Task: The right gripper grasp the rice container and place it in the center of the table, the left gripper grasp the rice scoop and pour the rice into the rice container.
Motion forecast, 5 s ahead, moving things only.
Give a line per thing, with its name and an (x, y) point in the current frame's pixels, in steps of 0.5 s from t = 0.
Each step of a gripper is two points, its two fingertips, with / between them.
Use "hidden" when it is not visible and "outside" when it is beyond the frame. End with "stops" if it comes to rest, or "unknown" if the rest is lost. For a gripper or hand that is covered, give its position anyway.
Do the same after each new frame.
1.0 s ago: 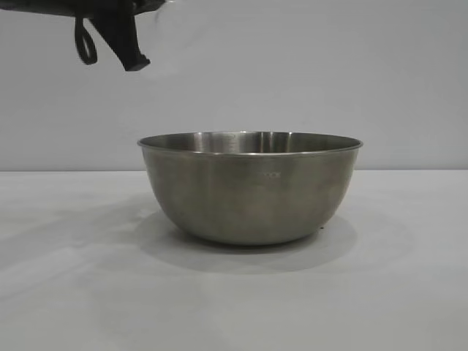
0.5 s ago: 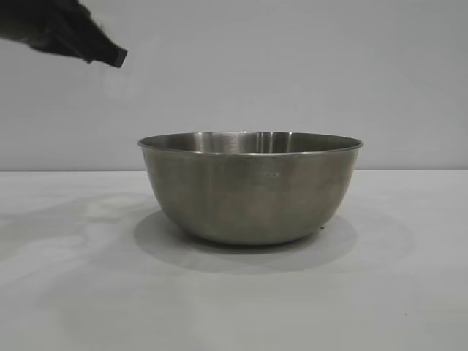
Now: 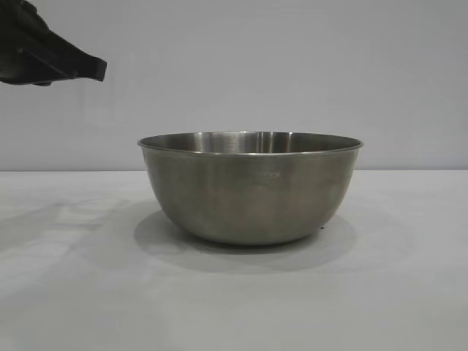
clear plastic measuring cup: (108, 86) (89, 146) (88, 171) (90, 183) stops
left gripper: (102, 70)/(97, 69) (90, 131)/(85, 130) (88, 154)/(82, 153) (88, 168)/(82, 167) (80, 180)/(73, 177) (57, 201)/(49, 198) (50, 151)/(40, 137) (39, 87)/(27, 58) outside outside outside

